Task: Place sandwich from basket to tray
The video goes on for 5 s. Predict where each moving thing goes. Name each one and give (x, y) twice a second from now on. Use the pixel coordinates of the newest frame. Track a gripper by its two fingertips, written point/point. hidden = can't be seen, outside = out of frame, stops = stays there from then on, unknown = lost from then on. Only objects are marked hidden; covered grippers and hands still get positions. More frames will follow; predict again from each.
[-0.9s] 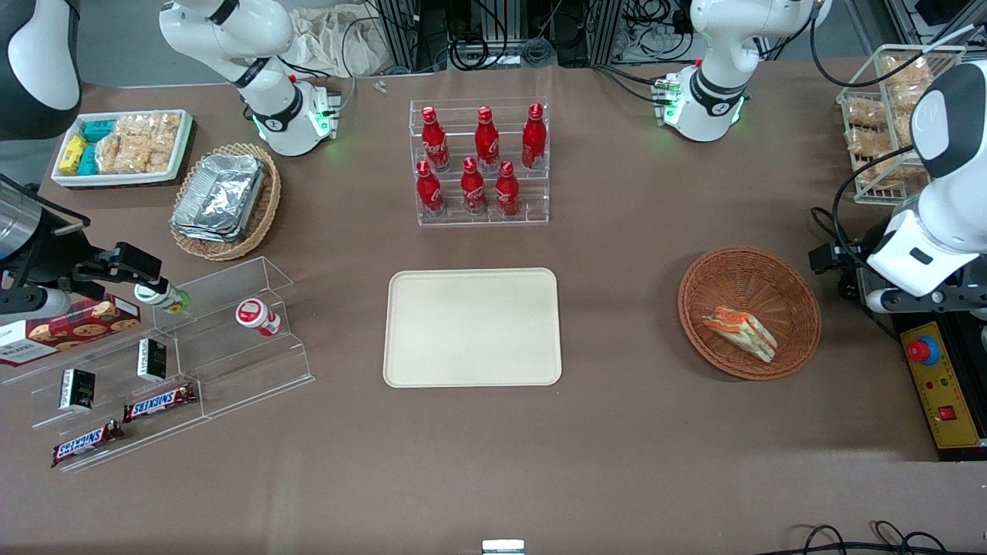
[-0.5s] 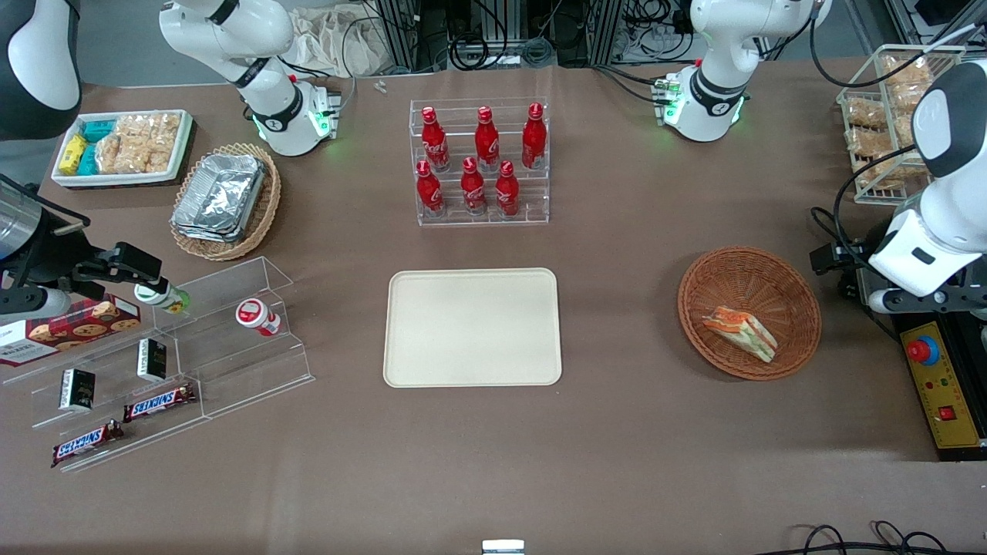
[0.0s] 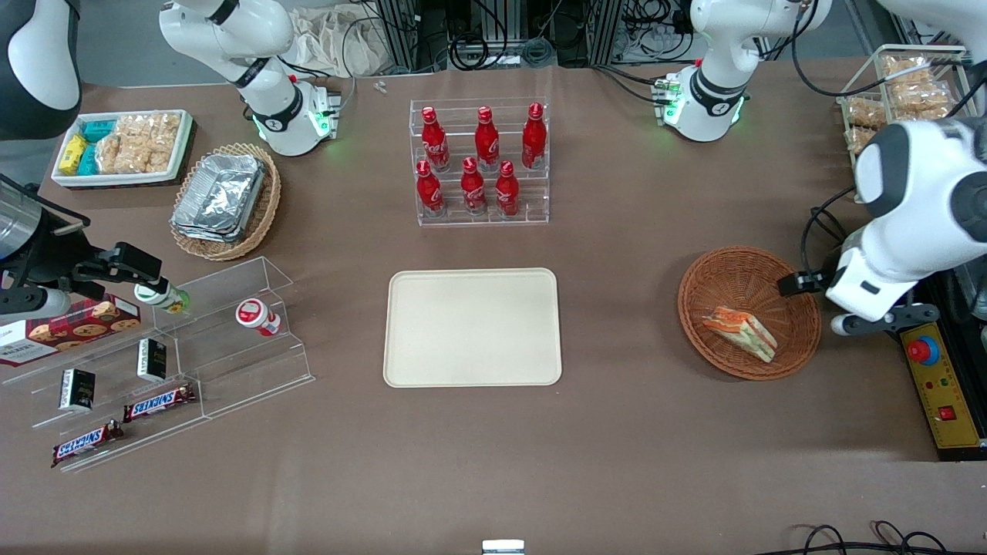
triangular sandwich: (742, 333) (742, 333) (742, 333) (743, 331) (748, 317) (752, 303) (712, 298) (646, 298) (579, 298) (542, 312) (532, 318)
gripper: (786, 293)/(838, 283) (760, 324)/(794, 296) (740, 337)/(763, 304) (738, 339)/(757, 308) (747, 334)/(751, 324) (770, 309)/(776, 298) (726, 283)/(738, 277) (646, 273)/(662, 269) (568, 274)/(584, 273) (526, 292)/(542, 292) (521, 308)/(542, 308)

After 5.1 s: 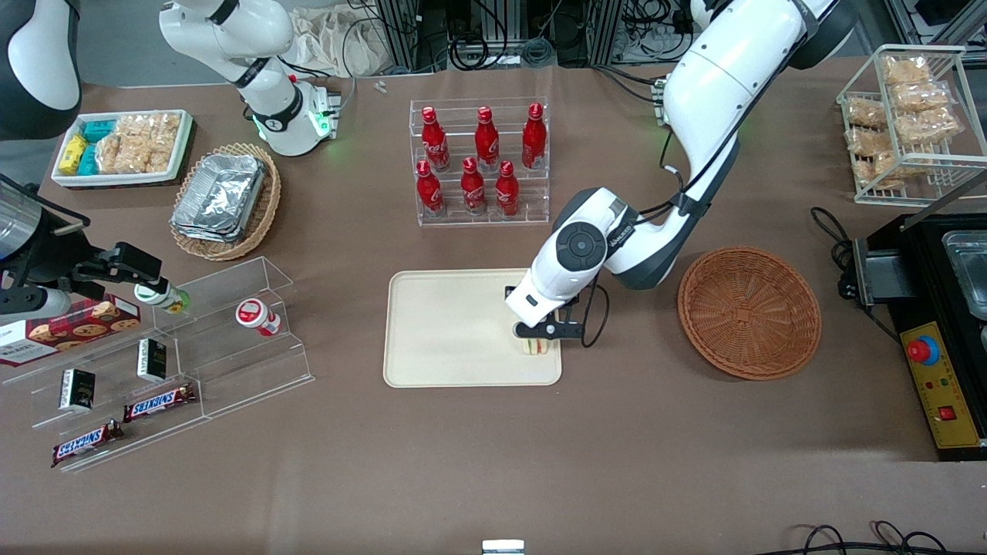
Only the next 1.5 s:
gripper: (519, 308)/(544, 308) (531, 317)/(574, 313) (636, 303)/(689, 295) (773, 282)/(834, 278)

